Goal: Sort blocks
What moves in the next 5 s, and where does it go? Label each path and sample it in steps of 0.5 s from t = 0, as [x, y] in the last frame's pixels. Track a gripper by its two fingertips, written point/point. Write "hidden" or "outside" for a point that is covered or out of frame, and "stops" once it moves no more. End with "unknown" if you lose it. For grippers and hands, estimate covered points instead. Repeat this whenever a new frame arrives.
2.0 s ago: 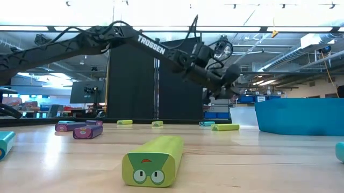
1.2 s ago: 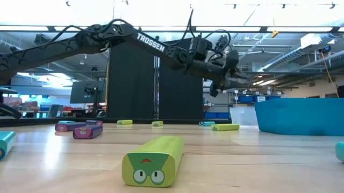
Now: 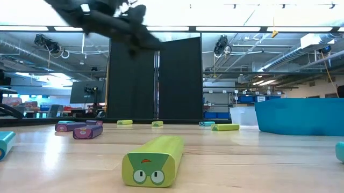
lime green block: [225, 127] [225, 127] [225, 127] [226, 127] [227, 128] [231, 73] hidden hidden hidden hidden hidden
robot's left gripper: [165, 48]/[165, 47] [133, 47]/[133, 46] [131, 50]/[131, 49] [131, 50]/[131, 50] [131, 51]/[131, 50] [131, 51]/[131, 51] [131, 54]/[131, 53] [131, 51]/[131, 51] [128, 63]/[128, 61] [100, 106]/[103, 102] [71, 102]/[77, 100]
robot's right gripper: outside [204, 83]/[205, 84] [227, 119]/[219, 115] [228, 134]/[220, 130] [227, 133]/[223, 132] [219, 76]/[215, 79] outside outside [278, 11]/[268, 34] [208, 25]/[212, 33] [190, 43]/[196, 46]

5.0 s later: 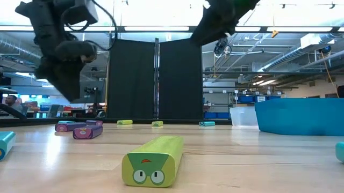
purple block: [70, 127] [70, 127] [70, 127] [69, 127] [123, 109] [176, 91] [225, 83] [241, 90] hidden hidden hidden
robot's left gripper: [71, 102]/[77, 100] [62, 114]/[74, 109] [58, 131]/[76, 127] [57, 136]/[67, 135] [86, 120]/[89, 119] [170, 88]/[173, 86] [229, 89]/[233, 86] [246, 93]/[249, 89] [241, 96]/[250, 86] [236, 78]/[243, 69] [203, 51]/[204, 50]
robot's right gripper: [190, 43]/[196, 46] [181, 45]/[187, 47] [179, 43]/[185, 45] [176, 38]/[182, 41] [178, 28]/[183, 31] outside outside outside outside outside outside

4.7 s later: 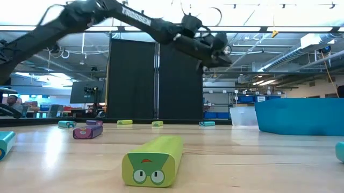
robot's left gripper: [230, 65]/[233, 62] [178, 47]/[179, 46] [132, 39]/[132, 37] [121, 51]/[120, 49] [121, 43]/[121, 41] [120, 39]/[119, 37] [120, 37]/[119, 35] [119, 36]/[119, 34] [120, 35]/[119, 32] stops
robot's right gripper: outside outside [179, 25]/[188, 33] [171, 78]/[181, 85] [151, 91]/[163, 96] [149, 110]/[166, 111] [151, 114]/[167, 114] [149, 86]/[162, 85] [141, 70]/[155, 76] [147, 91]/[163, 97] [151, 113]/[168, 114]

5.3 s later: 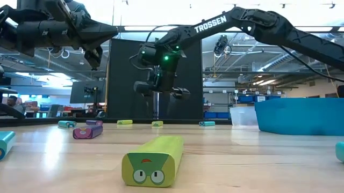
robot's left gripper: [119, 32]/[118, 30] [119, 31]/[118, 28] [116, 24]/[115, 21] [114, 19]/[113, 16] [116, 14]/[115, 12] [132, 72]/[133, 71] [156, 108]/[164, 107] [150, 117]/[162, 119] [150, 109]/[165, 111] [139, 62]/[151, 57] [127, 57]/[136, 50]
robot's right gripper: [148, 113]/[167, 114] [144, 112]/[161, 115] [141, 111]/[157, 115] [129, 85]/[142, 90] [170, 88]/[170, 85] [175, 35]/[179, 36] outside outside outside [200, 55]/[204, 56] [195, 97]/[205, 100]

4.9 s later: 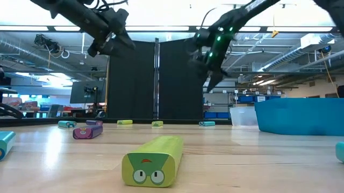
robot's left gripper: [127, 57]/[136, 50] [131, 53]/[139, 46] [135, 49]/[141, 41] [133, 51]/[138, 45] [132, 55]/[135, 48] [130, 51]/[133, 45] [129, 51]/[133, 45] [131, 50]/[133, 42] [132, 48]/[133, 39] [130, 51]/[132, 44] [130, 50]/[133, 42]
robot's right gripper: [198, 90]/[207, 92] [195, 105]/[210, 108] [195, 108]/[213, 111] [192, 118]/[214, 119] [195, 120]/[216, 120] [190, 117]/[208, 120] [193, 117]/[209, 120] [194, 118]/[213, 120] [195, 118]/[215, 121] [192, 117]/[211, 121] [194, 121]/[213, 124]

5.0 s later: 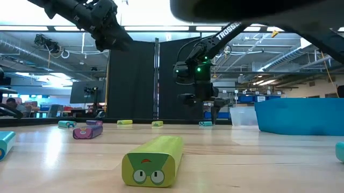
teal block: [206, 123] [206, 124] [207, 124] [208, 123] [208, 120] [205, 105] hidden hidden hidden hidden hidden
robot's left gripper: [130, 50]/[133, 42] [130, 50]/[132, 42] [130, 50]/[132, 42] [130, 50]/[132, 42] [130, 50]/[132, 42] [130, 51]/[132, 43] [128, 53]/[131, 47] [124, 61]/[127, 54] [125, 80]/[125, 73] [96, 91]/[62, 90] [107, 127]/[69, 136]
robot's right gripper: [194, 121]/[213, 124] [196, 123]/[212, 126] [199, 124]/[210, 126] [202, 125]/[207, 126] [205, 123]/[211, 124] [206, 97]/[212, 97] [241, 54]/[249, 53] [296, 88]/[312, 86] [261, 84]/[281, 85] [207, 49]/[220, 59] [202, 24]/[212, 42]

